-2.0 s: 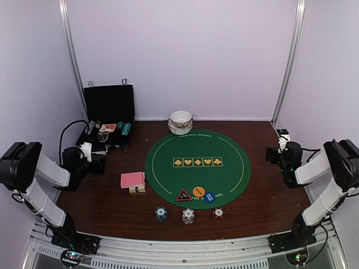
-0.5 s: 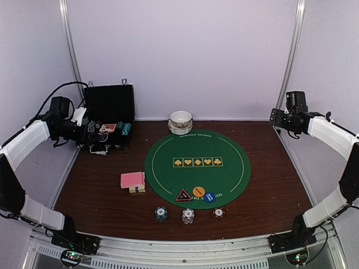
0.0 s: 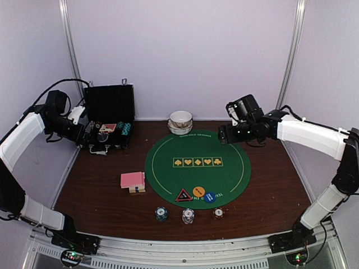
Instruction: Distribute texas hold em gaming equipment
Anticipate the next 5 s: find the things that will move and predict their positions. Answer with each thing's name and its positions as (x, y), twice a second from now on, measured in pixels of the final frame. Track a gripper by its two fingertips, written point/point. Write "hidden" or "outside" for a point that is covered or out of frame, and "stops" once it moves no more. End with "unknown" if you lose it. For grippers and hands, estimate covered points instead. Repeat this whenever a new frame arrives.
red and black triangular all-in marker: (183, 196) (183, 196) (183, 196) (181, 195) (176, 193) (165, 182) (159, 174) stops
robot's left gripper: (78, 134)/(94, 140) (80, 138)/(95, 145) (81, 138)/(96, 145) (81, 138)/(96, 145) (81, 137)/(95, 144) (81, 137)/(95, 145) (82, 139)/(95, 147) stops
robot's right gripper: (218, 137)/(238, 133) (185, 187)/(199, 176) (181, 200)/(192, 189) (183, 204)/(190, 196) (181, 201)/(186, 196) (170, 187)/(174, 183) (160, 176)/(166, 171) (173, 177)/(188, 167) (195, 195)/(212, 184) (193, 197)/(207, 189) (194, 196)/(203, 191)

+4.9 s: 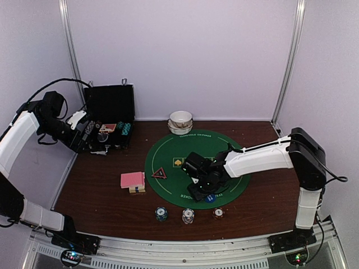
orange big blind button: hidden hidden (205, 166) (205, 166) hidden hidden hidden hidden hidden (198, 143) (198, 143)
robot's right gripper: (193, 196)/(203, 191) (196, 185)/(205, 180) (196, 161)/(203, 158) (195, 158)/(209, 153) (200, 176)/(216, 171) (200, 169)/(207, 167) (196, 154)/(201, 152) (195, 144)/(201, 143) (190, 151)/(206, 146) (196, 200)/(211, 189) (201, 199)/(213, 190)

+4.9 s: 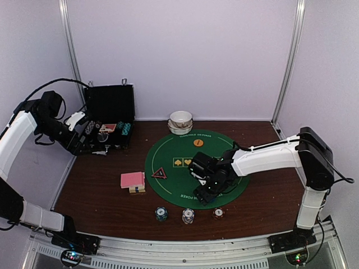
blue small blind button: (209, 197) hidden hidden (225, 193) hidden hidden hidden hidden hidden hidden (225, 193)
red and black poker chips: (218, 213) (218, 213) (218, 213) (218, 213) (218, 213) hidden hidden hidden hidden hidden (209, 159)
robot's right gripper: (200, 200)/(213, 191) (206, 197)/(216, 191) (221, 195)/(230, 190) (203, 184)/(217, 176) (211, 212)/(225, 199) (210, 218)/(224, 206) (210, 218)/(221, 208) (212, 216)/(220, 208) (213, 215)/(220, 209) (211, 209)/(218, 203) (203, 161)/(211, 158)

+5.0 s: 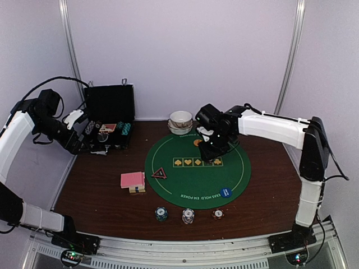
red and black poker chips: (209, 159) (208, 151) (208, 148) (208, 148) hidden (208, 148) (208, 148) (208, 148) (208, 148) hidden hidden
red and black poker chips: (218, 214) (218, 214) (218, 214) (218, 214) (218, 214) (218, 214) (218, 214) hidden hidden hidden (171, 184)
robot's right gripper: (203, 159)/(211, 156) (205, 147)/(212, 145) (204, 147)/(211, 146) (201, 146)/(215, 144) (195, 168)/(213, 160) (208, 213)/(226, 201) (209, 216)/(224, 207) (212, 216)/(222, 210) (214, 214)/(222, 209) (199, 199)/(207, 194) (169, 185)/(177, 181)

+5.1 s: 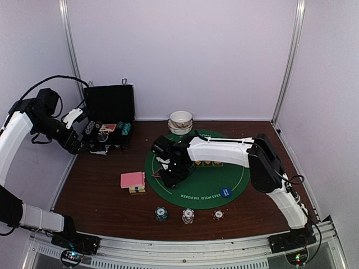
red and black poker chips: (218, 215) (218, 215) (218, 215) (218, 215) (218, 215) (218, 215) (218, 215) (218, 212) (222, 204) (230, 191) (236, 186)
robot's right gripper: (167, 185)/(175, 181) (163, 184)/(175, 178) (166, 185)/(176, 180) (176, 181)/(193, 172) (211, 211)/(228, 200) (207, 217)/(223, 207) (210, 219)/(223, 211) (212, 218)/(220, 213) (217, 198)/(225, 194) (229, 182)/(237, 180) (231, 186)/(239, 183)

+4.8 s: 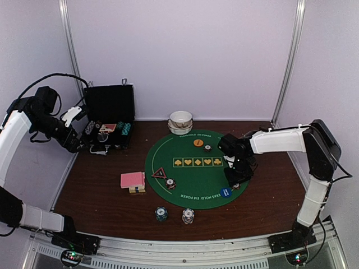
white and blue poker chips: (188, 215) (188, 215) (188, 215) (188, 215) (188, 215) (188, 215) (188, 215) (188, 203) (189, 172) (194, 152) (197, 151)
robot's right gripper: (231, 185)/(239, 183) (228, 186)/(244, 181) (189, 190)/(208, 178) (179, 215)/(195, 199) (181, 218)/(193, 206) (181, 219)/(191, 208) (183, 218)/(189, 211) (181, 210)/(188, 203) (185, 168)/(193, 163) (189, 152)/(196, 149) (194, 149)/(201, 147)

